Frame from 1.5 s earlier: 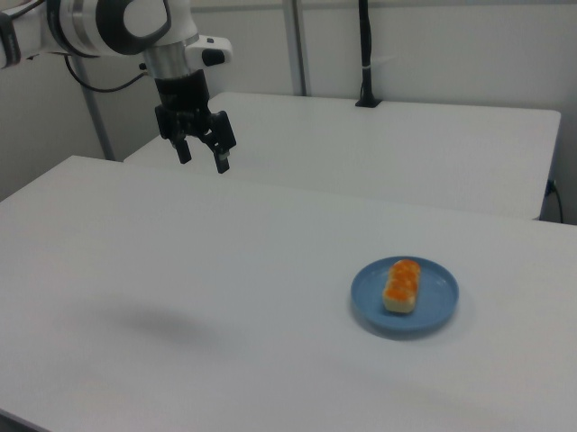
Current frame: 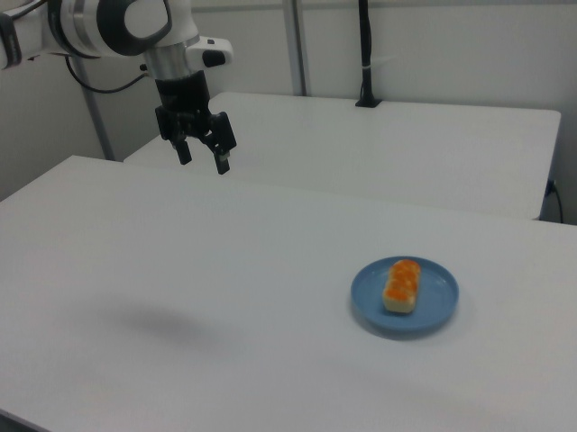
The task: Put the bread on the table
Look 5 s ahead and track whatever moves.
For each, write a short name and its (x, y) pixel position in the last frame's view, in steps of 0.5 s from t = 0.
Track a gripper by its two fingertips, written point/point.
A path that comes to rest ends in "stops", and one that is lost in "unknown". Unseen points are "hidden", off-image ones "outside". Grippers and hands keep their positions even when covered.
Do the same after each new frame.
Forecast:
orange-topped bread: (402, 286) (402, 286) (402, 286) (402, 286) (402, 286) (402, 286) (402, 286) (399, 284) (363, 273) (327, 262) (293, 251)
gripper: (223, 172)/(189, 164) (223, 173)/(189, 165) (225, 175)/(190, 167) (271, 190)/(232, 182) (366, 234)/(323, 226) (406, 276)/(365, 268) (421, 289)/(381, 282) (415, 289)/(399, 286) (385, 249)/(370, 247) (311, 242)/(297, 239) (311, 246)/(282, 241)

